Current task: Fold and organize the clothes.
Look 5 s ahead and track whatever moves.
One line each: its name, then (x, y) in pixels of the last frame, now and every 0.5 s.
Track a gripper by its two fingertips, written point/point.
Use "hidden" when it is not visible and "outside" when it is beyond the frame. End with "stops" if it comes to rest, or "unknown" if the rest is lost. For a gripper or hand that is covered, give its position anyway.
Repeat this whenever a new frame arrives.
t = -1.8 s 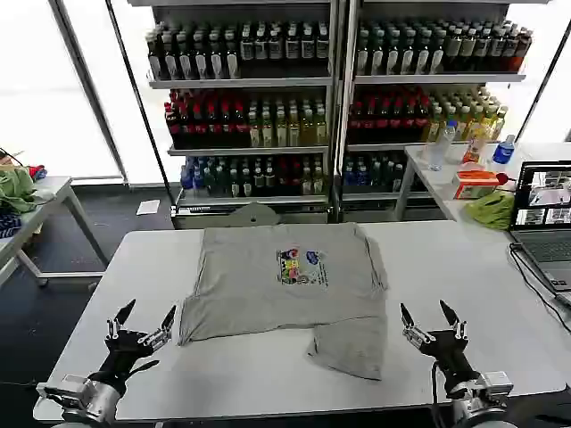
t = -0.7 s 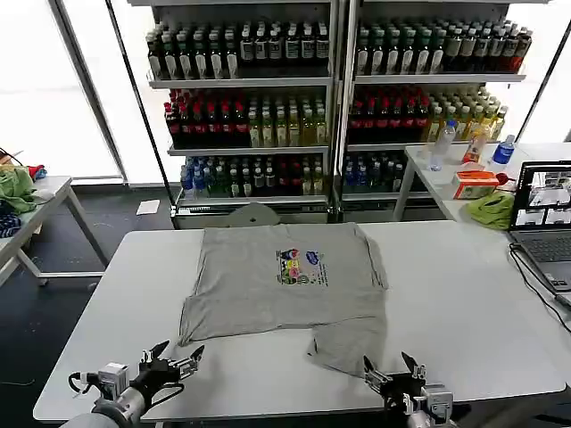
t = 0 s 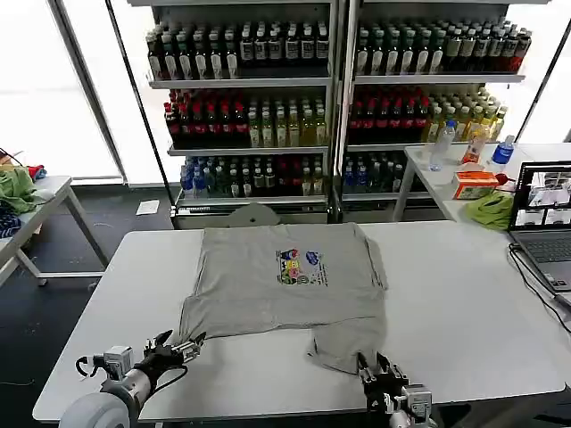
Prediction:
gray printed T-shirt: (289, 288) (289, 288) (289, 289) (290, 293) (290, 304) (286, 312) (282, 304) (284, 292) (285, 285) stops
robot's left gripper: (181, 330)/(205, 331) (193, 332)/(193, 332) (194, 337)/(194, 337) (190, 340)/(190, 340) (188, 358)/(188, 358) (168, 372)/(168, 372) (164, 351)/(164, 351) (175, 319)/(175, 319) (191, 286)/(191, 286) (182, 275)/(209, 278) (166, 273)/(194, 275)
robot's right gripper: (365, 357)/(365, 357) (363, 359)/(363, 359) (365, 360)/(365, 360) (367, 368)/(367, 368) (368, 388)/(368, 388) (371, 379)/(371, 379) (376, 339)/(376, 339) (376, 301)/(376, 301) (366, 282)/(366, 282) (343, 278)/(372, 273) (354, 279)/(383, 276)

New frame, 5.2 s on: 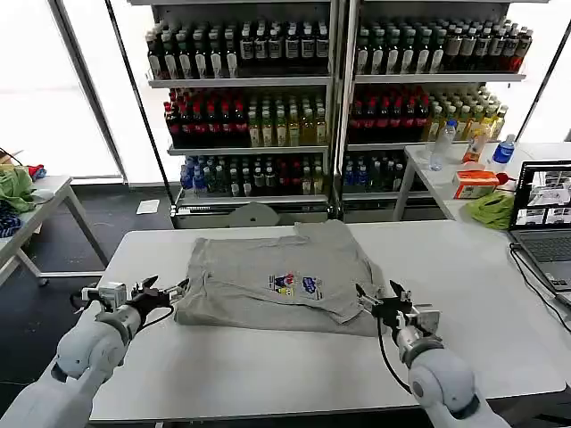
gray printed T-shirt: (285, 283) (285, 283) (285, 283) (284, 283) (282, 287) (273, 300) (260, 318) stops
robot's left gripper: (161, 277)/(190, 280) (168, 314)/(196, 316) (183, 318)/(190, 319) (185, 316)/(185, 316) (180, 323)/(180, 323) (164, 345)/(164, 345) (126, 374)/(159, 374) (118, 369)/(152, 369) (119, 325)/(152, 327) (148, 283)/(176, 286) (153, 270)/(179, 272)
robot's right gripper: (363, 289)/(393, 286) (370, 321)/(394, 318) (377, 324)/(377, 324) (374, 325)/(374, 325) (372, 330)/(372, 330) (370, 344)/(370, 344) (365, 366)/(365, 366) (346, 362)/(377, 353) (342, 300)/(371, 291) (328, 243)/(353, 237) (310, 228)/(333, 224)

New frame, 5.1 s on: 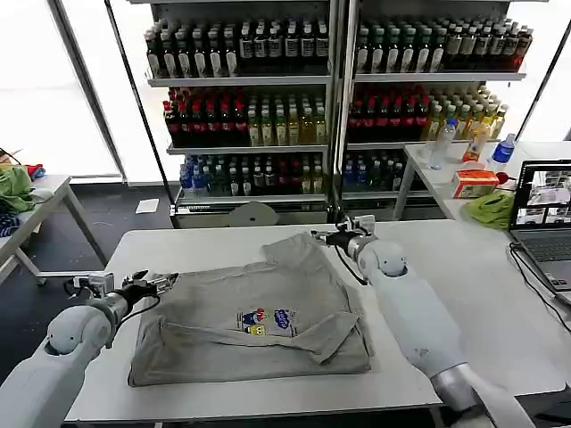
gray printed T-shirt: (257, 322) (257, 322) (257, 322) (257, 322) (257, 322) (256, 319) (254, 318) (252, 322) (250, 326) stops
robot's left gripper: (152, 270)/(178, 272) (148, 275)/(174, 276) (159, 276)/(159, 276) (162, 283)/(162, 283) (167, 281)/(167, 281) (165, 266)/(165, 266) (158, 255)/(158, 255) (150, 252)/(150, 252) (141, 274)/(141, 274) (141, 288)/(141, 288) (142, 288)/(142, 288)
robot's right gripper: (307, 230)/(330, 226) (303, 234)/(309, 233) (301, 240)/(301, 240) (300, 240)/(300, 240) (301, 240)/(301, 240) (306, 232)/(306, 232) (312, 222)/(312, 222) (331, 243)/(331, 243) (340, 282)/(340, 282) (323, 294)/(350, 291) (315, 284)/(336, 282)

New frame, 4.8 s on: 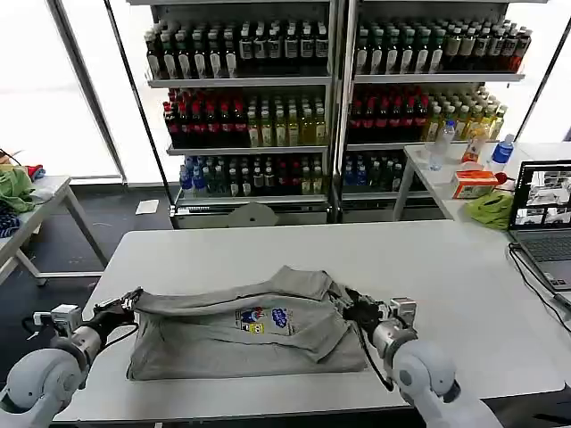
robot's left gripper: (143, 289)/(143, 289) (142, 288)/(142, 288) (142, 286)/(142, 286) (141, 285)/(141, 285) (136, 282)/(136, 282) (130, 292)/(130, 292) (129, 321)/(129, 321) (127, 351)/(160, 350) (123, 348)/(157, 346) (106, 328)/(141, 324) (116, 344)/(149, 337)
robot's right gripper: (319, 286)/(346, 284) (315, 288)/(318, 288) (311, 291)/(311, 291) (314, 285)/(314, 285) (318, 277)/(318, 277) (324, 291)/(324, 291) (335, 323)/(335, 323) (328, 328)/(356, 326) (340, 312)/(369, 310) (376, 277)/(408, 272) (401, 269)/(436, 264)

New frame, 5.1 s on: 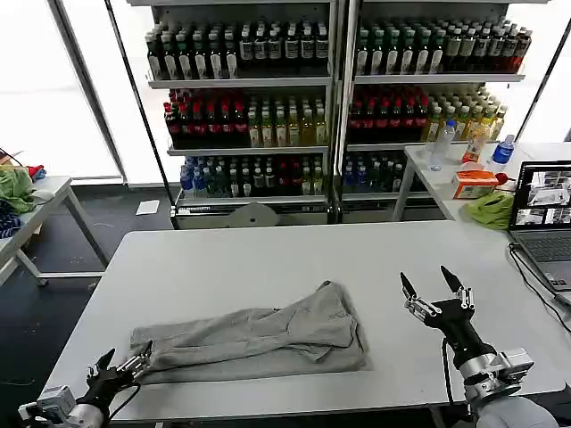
gray printed T-shirt: (255, 341) (255, 341) (259, 339) (203, 335) (148, 331) (163, 329) (173, 331) (183, 334) (189, 335) stops
robot's left gripper: (125, 345)/(148, 340) (153, 353)/(153, 353) (160, 347)/(160, 347) (98, 317)/(98, 317) (43, 285)/(43, 285) (115, 275)/(115, 275) (183, 296)/(183, 296) (202, 312)/(231, 320) (208, 298)/(237, 304) (152, 286)/(182, 287) (129, 318)/(159, 315)
robot's right gripper: (402, 270)/(437, 263) (404, 270)/(439, 263) (404, 267)/(440, 261) (405, 262)/(441, 255) (404, 262)/(440, 255) (407, 272)/(443, 266) (410, 281)/(445, 276) (410, 287)/(446, 282) (408, 292)/(444, 287) (406, 289)/(441, 283) (405, 286)/(440, 281)

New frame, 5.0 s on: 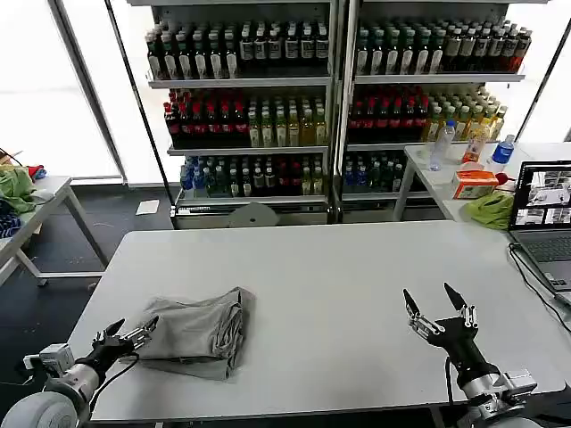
gray printed T-shirt: (189, 335) (191, 335) (201, 335) (189, 327) (134, 312) (61, 297) (108, 292) (191, 304) (234, 316) (247, 321) (247, 321)
robot's left gripper: (129, 318)/(159, 315) (144, 324)/(156, 322) (164, 325)/(165, 325) (158, 313)/(158, 313) (93, 306)/(94, 305) (20, 271)/(21, 271) (91, 265)/(92, 264) (210, 290)/(211, 290) (273, 295)/(302, 293) (255, 254)/(281, 247) (179, 231)/(205, 221)
robot's right gripper: (405, 286)/(440, 281) (407, 286)/(442, 281) (407, 285)/(443, 279) (406, 282)/(441, 277) (405, 275)/(439, 270) (405, 272)/(440, 267) (412, 273)/(447, 269) (411, 278)/(446, 274) (380, 283)/(414, 279) (330, 296)/(359, 292) (282, 314)/(307, 310)

